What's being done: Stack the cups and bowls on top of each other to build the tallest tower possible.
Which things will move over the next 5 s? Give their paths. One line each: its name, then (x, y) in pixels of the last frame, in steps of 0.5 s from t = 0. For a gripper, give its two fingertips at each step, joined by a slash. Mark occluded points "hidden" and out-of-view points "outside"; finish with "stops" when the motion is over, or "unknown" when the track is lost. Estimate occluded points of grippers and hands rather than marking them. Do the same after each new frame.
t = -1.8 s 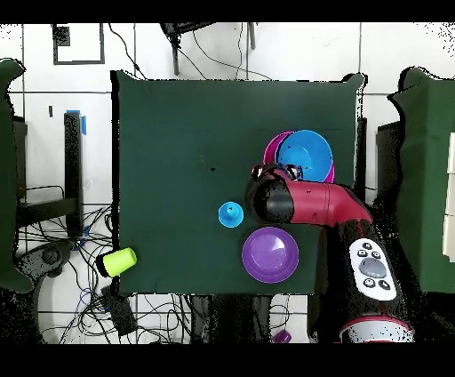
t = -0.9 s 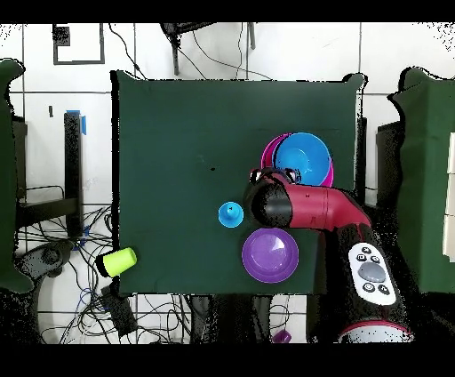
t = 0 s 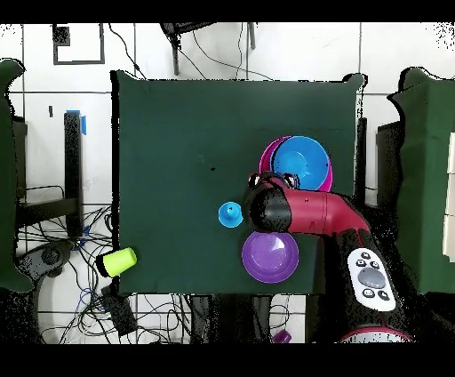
light blue bowl: (301, 164) (301, 166) (301, 167) (300, 168) (300, 175) (304, 189) (306, 209) (298, 223) (284, 221) stops
large pink bowl: (296, 171) (295, 173) (295, 174) (294, 176) (295, 182) (298, 193) (299, 207) (294, 216) (285, 216) stops
lime green bowl: hidden hidden hidden hidden hidden (289, 192) (289, 197) (285, 201) (279, 199) stops
gripper: (275, 174)/(275, 174) (275, 176)/(275, 176) (275, 176)/(275, 176) (274, 178)/(274, 178) (272, 185)/(272, 185) (275, 193)/(275, 193) (282, 210)/(282, 210) (273, 218)/(273, 218) (257, 215)/(257, 215) (255, 215)/(255, 215) (262, 214)/(262, 214)

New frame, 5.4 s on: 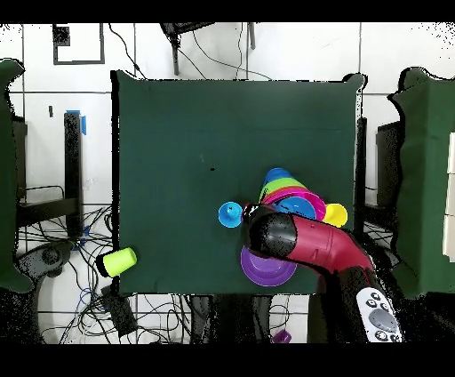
light blue bowl: (291, 220) (288, 223) (285, 222) (282, 217) (282, 213) (281, 212) (280, 208) (279, 198) (278, 193) stops
large pink bowl: (291, 214) (291, 214) (283, 212) (277, 209) (275, 207) (274, 206) (273, 204) (272, 202) (270, 199) (272, 197) (272, 196)
small dark blue bowl: (279, 182) (280, 180) (280, 178) (279, 176) (279, 175) (279, 173) (279, 171) hidden hidden hidden hidden
gripper: (266, 212)/(266, 212) (265, 212)/(265, 212) (262, 207)/(262, 207) (260, 198)/(260, 198) (260, 196)/(260, 196) (259, 193)/(259, 193) (259, 190)/(259, 190) (259, 180)/(259, 180) (260, 173)/(260, 173) stops

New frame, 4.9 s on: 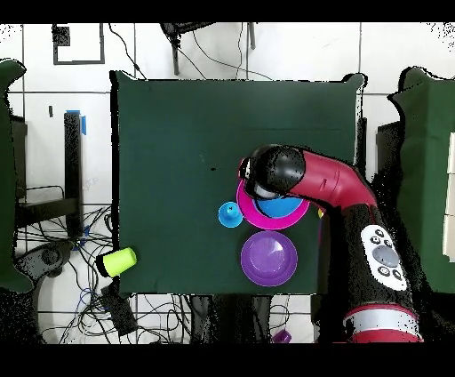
light blue bowl: (279, 191) (269, 197) (269, 196) (272, 189) (287, 181) (332, 138) (344, 125) (351, 135) (355, 138) (350, 135) (346, 133)
large pink bowl: (273, 196) (267, 199) (267, 199) (267, 196) (265, 199) stops
gripper: (259, 173)/(260, 173) (257, 169)/(271, 173) (258, 169)/(272, 173) (261, 164)/(275, 168) (279, 165)/(294, 170) (298, 158)/(315, 164) (307, 153)/(325, 160) (307, 146)/(325, 152) (306, 138)/(323, 140) (294, 152)/(310, 153) (293, 151)/(309, 153)

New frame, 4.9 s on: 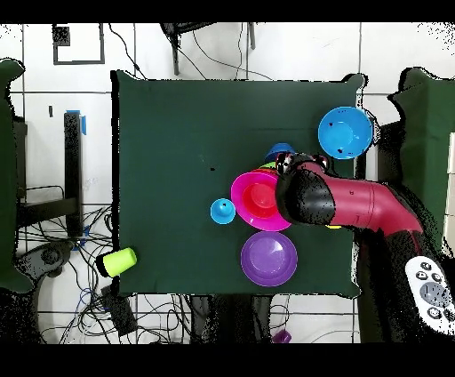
gripper: (294, 152)/(309, 154) (294, 151)/(309, 152) (291, 151)/(307, 152) (285, 152)/(301, 153) (280, 151)/(296, 152) (272, 151)/(288, 151) (267, 152)/(283, 153) (263, 155)/(278, 155) (257, 159)/(272, 159) (258, 165)/(273, 164) (260, 162)/(274, 160)

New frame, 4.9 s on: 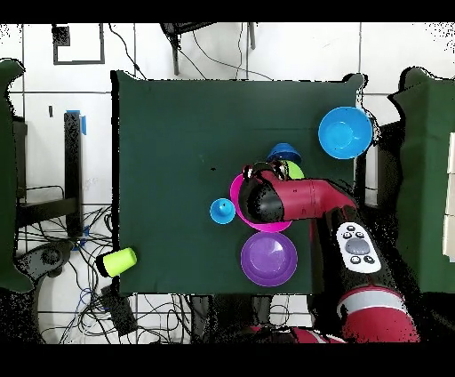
small red bowl: hidden (262, 204) (261, 207) (259, 210) (259, 210) (259, 210) (258, 210) (258, 210) (259, 209) (257, 204) (252, 200)
lime green bowl: (280, 181) (282, 183) (282, 185) (283, 186) (283, 186) (284, 187) (284, 187) (284, 187) (285, 189) (286, 192) (287, 194)
light blue cup: (223, 211) (222, 211) (219, 210) (217, 210) (217, 209) (217, 209) (216, 209) (216, 209) (217, 208) (215, 203) (209, 193)
gripper: (260, 162)/(274, 161) (265, 159)/(278, 158) (268, 162)/(281, 161) (268, 163)/(282, 162) (269, 163)/(283, 162) (270, 165)/(284, 164) (270, 165)/(284, 164) (271, 165)/(284, 164) (273, 164)/(286, 163) (278, 160)/(292, 159) (278, 162)/(292, 160)

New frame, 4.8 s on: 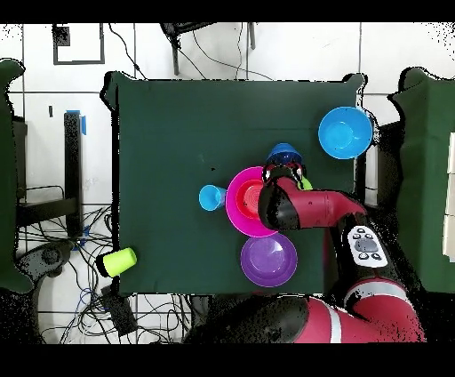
large pink bowl: (259, 202) (252, 205) stops
small red bowl: (255, 200) (248, 200) stops
light blue cup: (213, 198) (202, 184) (203, 174) (207, 164) (208, 163) (207, 164) (206, 166) (205, 168) stops
gripper: (277, 160)/(291, 159) (278, 164)/(292, 162) (279, 165)/(292, 163) (280, 166)/(294, 165) stops

